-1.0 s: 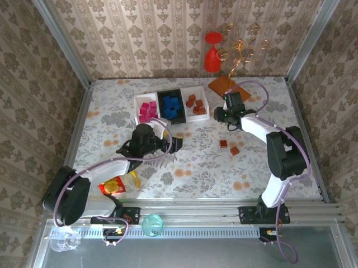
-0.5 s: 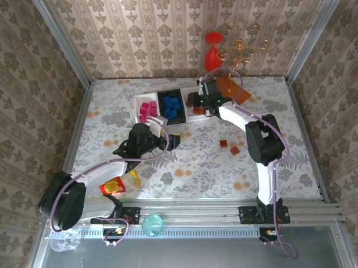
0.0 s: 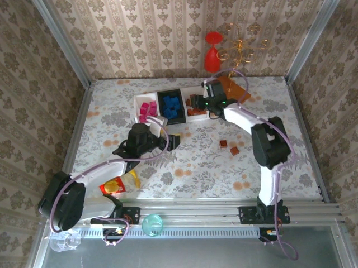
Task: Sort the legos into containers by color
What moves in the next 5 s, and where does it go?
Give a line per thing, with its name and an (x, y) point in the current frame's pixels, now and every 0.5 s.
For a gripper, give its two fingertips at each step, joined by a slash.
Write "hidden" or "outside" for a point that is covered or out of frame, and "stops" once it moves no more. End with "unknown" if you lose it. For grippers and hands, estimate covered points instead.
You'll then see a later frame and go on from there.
orange-brown lego brick: (223, 143) hidden hidden hidden hidden (189, 106) stops
robot's left gripper: (167, 128)/(180, 135) (181, 136)/(192, 145) (183, 136)/(193, 146) (174, 129)/(187, 138) (161, 128)/(176, 134) (160, 127)/(175, 133) (176, 133)/(188, 142) (178, 133)/(190, 143) (177, 133)/(190, 143) (177, 133)/(189, 143) (174, 132)/(187, 141)
robot's right gripper: (194, 101)/(202, 101) (214, 137)/(227, 137) (217, 144)/(226, 144) (201, 130)/(207, 129) (190, 102)/(196, 102) (192, 96)/(201, 97) (215, 126)/(229, 128) (223, 149)/(238, 150) (221, 153)/(231, 153) (223, 152)/(230, 152) (208, 133)/(215, 133)

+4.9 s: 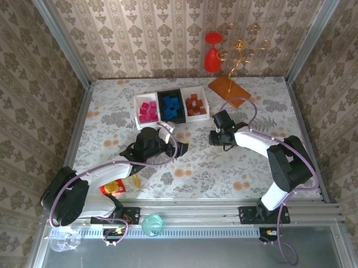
robot's left gripper: (175, 132)/(188, 142) (163, 126)/(178, 133) (161, 125)/(176, 132) (152, 124)/(168, 130) (124, 125)/(145, 126) (91, 130)/(112, 125) (103, 130)/(123, 129) (107, 129)/(126, 128) stops
robot's right gripper: (213, 140)/(219, 140) (193, 105)/(199, 105) (192, 98)/(202, 99) (209, 108)/(224, 107) (238, 117)/(260, 118) (250, 122)/(272, 125) (247, 126)/(267, 127) (243, 123)/(263, 124) (240, 124)/(260, 124) stops

